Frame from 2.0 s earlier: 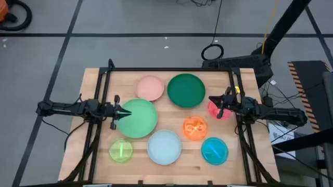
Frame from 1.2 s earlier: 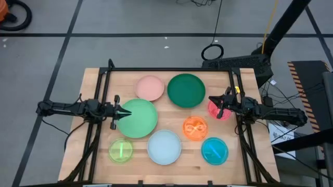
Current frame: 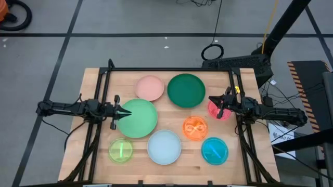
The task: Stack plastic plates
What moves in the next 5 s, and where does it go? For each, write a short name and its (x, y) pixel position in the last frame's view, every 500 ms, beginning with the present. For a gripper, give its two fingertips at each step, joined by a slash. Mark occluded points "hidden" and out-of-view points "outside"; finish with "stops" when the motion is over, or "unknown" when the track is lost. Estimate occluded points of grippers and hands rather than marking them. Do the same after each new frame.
robot's left gripper: (132, 113)/(131, 115) (128, 108)/(128, 110) (125, 105)/(125, 107) (132, 102)/(131, 103) (132, 98)/(133, 99) (128, 101)/(129, 102) (126, 100)/(127, 101) (126, 100)/(127, 101) (125, 99)/(126, 100) stops

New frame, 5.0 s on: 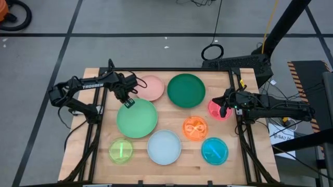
light green plate: (137, 118) (137, 118) (138, 119) (138, 120) (138, 121) (138, 121) (139, 123) (148, 117) (168, 99) (179, 91) (186, 87)
robot's left gripper: (123, 100)/(125, 101) (126, 96)/(129, 99) (127, 98)/(130, 102) (125, 100)/(128, 104) (130, 101)/(132, 105) (129, 104)/(131, 108) (131, 107)/(131, 107) (136, 101)/(136, 101) (154, 84)/(154, 84) (169, 73)/(169, 74) (173, 74)/(173, 74)
robot's right gripper: (212, 100)/(212, 99) (212, 100)/(212, 99) (212, 100)/(213, 100) (212, 100)/(213, 100) (213, 100)/(213, 100) (212, 100)/(213, 100) (212, 100)/(213, 100) (210, 102)/(210, 101) (209, 106)/(209, 105) (210, 110)/(210, 110) (210, 112)/(210, 112)

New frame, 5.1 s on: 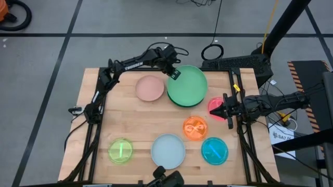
robot's left gripper: (172, 73)/(173, 74) (170, 75)/(173, 77) (175, 80)/(177, 84) (180, 94)/(180, 101) (171, 105)/(171, 112) (152, 102)/(154, 108) (132, 87)/(136, 92) (128, 87)/(132, 92) (120, 82)/(125, 87) stops
robot's right gripper: (210, 113)/(210, 112) (209, 112)/(209, 112) (209, 111)/(209, 110) (204, 112)/(204, 112) (201, 118)/(201, 118) (194, 114)/(195, 114) (180, 107)/(180, 107) (159, 94)/(159, 94) (146, 94)/(146, 94) (146, 100)/(147, 95) (146, 101)/(147, 96)

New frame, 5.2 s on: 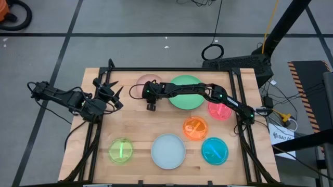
pale pink plate: (149, 87) (147, 89) (163, 86) (181, 89) (186, 91) stops
robot's left gripper: (119, 81)/(123, 86) (119, 81)/(123, 86) (119, 82)/(124, 87) (121, 85)/(125, 90) (121, 85)/(125, 90) (121, 85)/(125, 90) (126, 87)/(130, 93) (127, 89)/(131, 94) (128, 94)/(131, 100) stops
robot's right gripper: (146, 100)/(146, 97) (144, 98)/(144, 98) (159, 95)/(159, 95) (176, 98)/(176, 98) (180, 99)/(180, 98) (180, 101)/(181, 98) (177, 118)/(178, 116) (167, 136)/(168, 134) (178, 152)/(179, 151) (183, 150)/(188, 149) (179, 149)/(183, 148)

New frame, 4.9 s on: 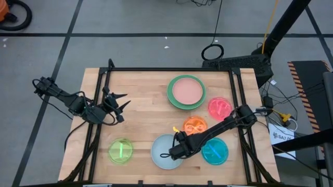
pale blue plate: (168, 152) (164, 153) (164, 149) (166, 136) (176, 111) (184, 90) (187, 91) stops
robot's left gripper: (128, 95)/(131, 101) (128, 95)/(131, 101) (128, 95)/(131, 101) (128, 100)/(130, 106) (128, 104)/(130, 110) (127, 105)/(129, 112) (127, 104)/(130, 110) (129, 104)/(132, 110) (134, 111)/(137, 116) (135, 105)/(138, 110) (135, 103)/(138, 109)
robot's right gripper: (181, 150)/(185, 149) (179, 147)/(179, 146) (178, 142)/(178, 142) (176, 125)/(176, 125) (187, 96)/(187, 96) (194, 78)/(194, 78) (197, 83)/(197, 83) (195, 83)/(196, 81) (197, 83)/(200, 81) (198, 105)/(201, 102) (208, 121)/(212, 119)

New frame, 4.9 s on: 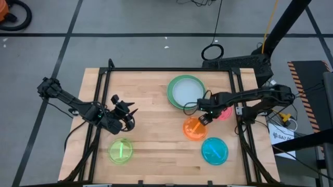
translucent orange plate: (195, 128) (194, 129) (194, 129) (191, 130) (188, 132) (187, 118) (186, 104) (185, 93) stops
robot's left gripper: (135, 103)/(138, 109) (135, 100)/(138, 106) (135, 100)/(138, 106) (135, 100)/(138, 106) (135, 100)/(138, 106) (135, 100)/(138, 106) (135, 100)/(138, 106) (135, 100)/(138, 106) (136, 108)/(139, 113) (128, 131)/(130, 136) (125, 145)/(126, 150)
robot's right gripper: (207, 120)/(211, 118) (205, 123)/(208, 121) (200, 124)/(203, 122) (198, 123)/(198, 123) (197, 123)/(197, 123) (189, 117)/(189, 117) (186, 98)/(186, 98) (196, 85)/(196, 85) (196, 84)/(197, 84) (194, 84)/(197, 82) (193, 87)/(196, 85)

